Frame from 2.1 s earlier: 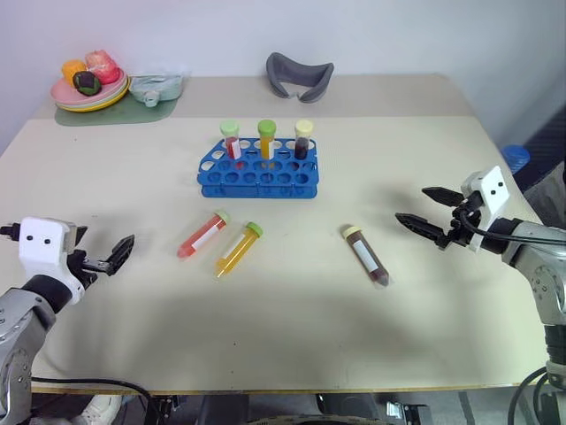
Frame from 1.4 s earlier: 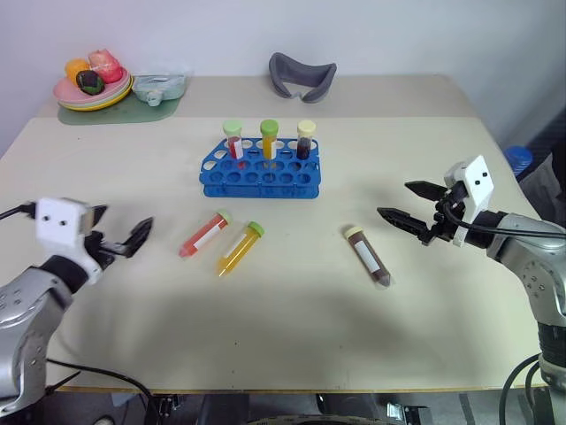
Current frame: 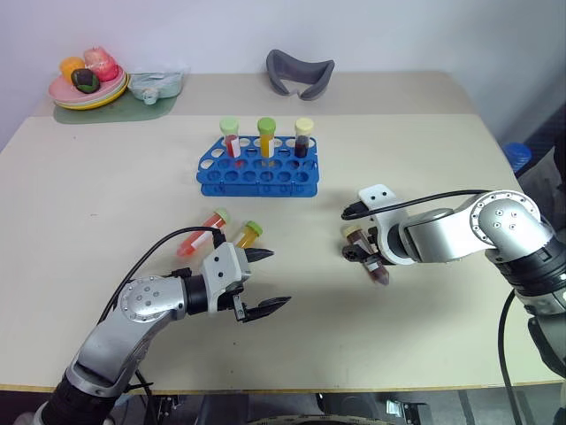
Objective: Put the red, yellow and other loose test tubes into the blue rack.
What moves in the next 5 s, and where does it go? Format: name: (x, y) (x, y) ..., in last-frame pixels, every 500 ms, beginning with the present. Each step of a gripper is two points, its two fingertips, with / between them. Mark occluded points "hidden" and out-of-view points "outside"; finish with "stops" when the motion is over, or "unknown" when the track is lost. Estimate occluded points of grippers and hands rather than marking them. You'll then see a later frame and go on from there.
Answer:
dark brown test tube with cream cap: (366, 256) (367, 255) (359, 239) (315, 177) (297, 144) (302, 148) (298, 152) (294, 159) (296, 166) (299, 166) (304, 166)
left gripper: (274, 253)/(292, 297) (270, 255)/(287, 300) (263, 250)/(282, 293) (233, 224)/(260, 258) (210, 185)/(245, 206) (215, 179)/(252, 201) (220, 185)/(256, 206) (220, 188)/(256, 210) (223, 200)/(257, 220) (230, 222)/(262, 239) (234, 235)/(261, 249)
right gripper: (345, 254)/(372, 238) (351, 252)/(372, 240) (346, 235)/(362, 226) (302, 172)/(319, 162) (283, 130)/(304, 125) (290, 134)/(312, 130) (287, 141)/(308, 135) (277, 140)/(306, 131) (279, 163)/(312, 141) (299, 234)/(317, 194) (310, 275)/(317, 224)

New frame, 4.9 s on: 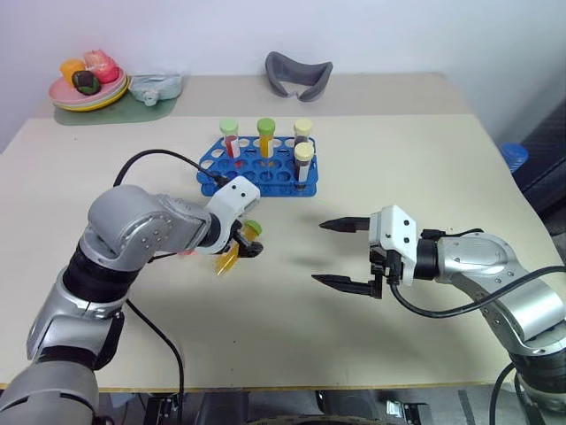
yellow test tube with green cap: (239, 248) (239, 248) (237, 247) (234, 238) (247, 205) (266, 153) (276, 154) (277, 157) (271, 167) (269, 167) (265, 167)
left gripper: (234, 235)/(262, 249) (233, 236)/(260, 248) (233, 239)/(248, 248) (231, 233)/(246, 242) (241, 196)/(258, 204) (257, 140)/(279, 146) (267, 142)/(288, 145) (269, 144)/(289, 148) (259, 137)/(298, 151) (215, 157)/(250, 174) (189, 211)/(216, 225)
right gripper: (310, 275)/(318, 225) (306, 273)/(314, 222) (302, 273)/(311, 222) (300, 275)/(309, 223) (298, 266)/(310, 217) (295, 232)/(319, 193) (296, 228)/(322, 191) (296, 230)/(323, 193) (297, 231)/(322, 194) (299, 235)/(322, 195) (294, 241)/(313, 197)

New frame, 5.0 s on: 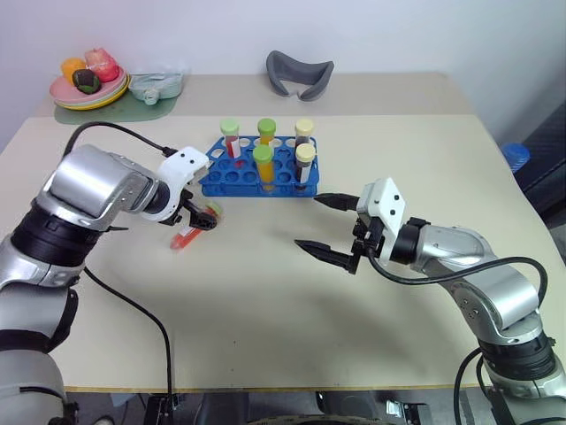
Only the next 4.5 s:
red test tube with light green cap: (196, 226) (193, 222) (189, 220) (192, 161) (210, 140) (220, 143) (225, 151) (228, 157) (229, 167) (230, 169)
left gripper: (189, 211)/(216, 225) (187, 213)/(210, 229) (184, 213)/(199, 222) (185, 150)/(205, 162) (202, 128)/(222, 131) (210, 132)/(231, 133) (215, 139)/(236, 142) (218, 143)/(241, 147) (215, 142)/(245, 151) (148, 191)/(179, 202)
right gripper: (294, 241)/(313, 197) (291, 243)/(310, 200) (288, 243)/(309, 201) (291, 244)/(311, 201) (290, 235)/(311, 194) (289, 233)/(312, 192) (289, 233)/(312, 192) (290, 233)/(312, 192) (291, 233)/(314, 192) (363, 226)/(392, 194)

